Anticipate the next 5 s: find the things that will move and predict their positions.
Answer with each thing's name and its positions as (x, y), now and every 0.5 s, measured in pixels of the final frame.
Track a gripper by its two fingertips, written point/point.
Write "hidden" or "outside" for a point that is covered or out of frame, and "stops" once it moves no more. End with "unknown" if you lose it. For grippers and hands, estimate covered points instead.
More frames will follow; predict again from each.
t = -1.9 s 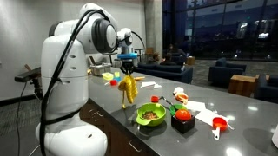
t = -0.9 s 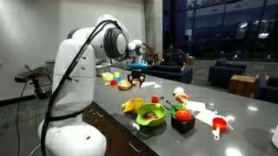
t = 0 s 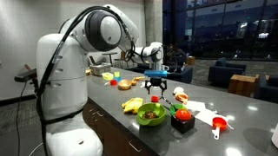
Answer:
gripper: (162, 95)/(150, 94) (178, 93)/(162, 91) (189, 92)/(172, 89) (193, 97)/(177, 92) (193, 101)/(178, 95) (192, 104)/(177, 98) (188, 108)/(173, 102) (187, 105)/(173, 100) (184, 105)/(176, 102) (180, 104)/(180, 104) (180, 105)/(180, 105)

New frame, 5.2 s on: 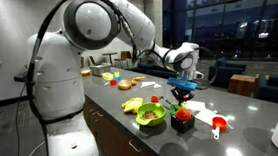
gripper: (180, 106)/(180, 106) (181, 108)/(180, 108) (181, 110)/(181, 110) (181, 111)/(181, 111) (181, 111)/(181, 111) (181, 111)/(181, 111) (181, 111)/(181, 111) (181, 111)/(181, 111) (181, 111)/(181, 111) (181, 109)/(180, 109) (183, 106)/(182, 106)

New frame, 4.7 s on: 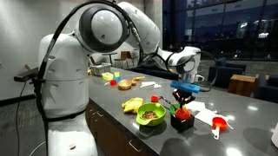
gripper: (181, 108)/(181, 108) (184, 104)/(184, 104) (186, 100)/(186, 100) (187, 96)/(184, 96) (215, 99)/(201, 94) (216, 98)/(197, 92) (190, 98)/(175, 94) (179, 97)/(166, 94) (171, 96)/(161, 94) (167, 98)/(158, 95) (164, 96)/(157, 93)

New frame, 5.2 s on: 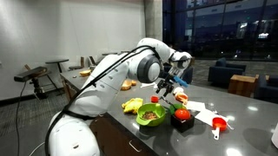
gripper: (164, 96)/(157, 93) (168, 91)/(160, 90) (173, 91)/(163, 90) (176, 95)/(166, 93) (179, 94)/(169, 92) (182, 94)/(172, 93) (181, 94)/(172, 94) (184, 95)/(174, 96) (183, 96)/(178, 96) (182, 96)/(180, 96) (182, 95)/(180, 95)

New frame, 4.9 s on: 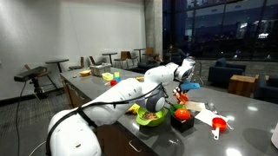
orange and pink plush toy: (181, 96) (181, 89) (184, 82) (195, 73) (207, 70) (209, 76) (203, 79) (200, 83) (197, 95) (199, 113) (202, 132)
gripper: (182, 95)/(180, 95) (182, 88)/(180, 88) (184, 80)/(182, 80) (195, 70)/(193, 71) (208, 65)/(205, 65) (207, 71)/(204, 70) (200, 73)/(198, 73) (198, 74)/(196, 73) (201, 77)/(197, 75) (206, 78)/(195, 72) (209, 77)/(195, 71)

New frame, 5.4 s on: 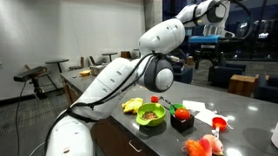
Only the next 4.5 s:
gripper: (212, 72)/(197, 69) (202, 67)/(188, 66) (192, 69)/(180, 68) (185, 73)/(174, 72) (180, 77)/(169, 76) (179, 78)/(168, 76) (180, 75)/(169, 74) (179, 72)/(168, 71) (180, 71)/(168, 70) (179, 70)/(168, 69)

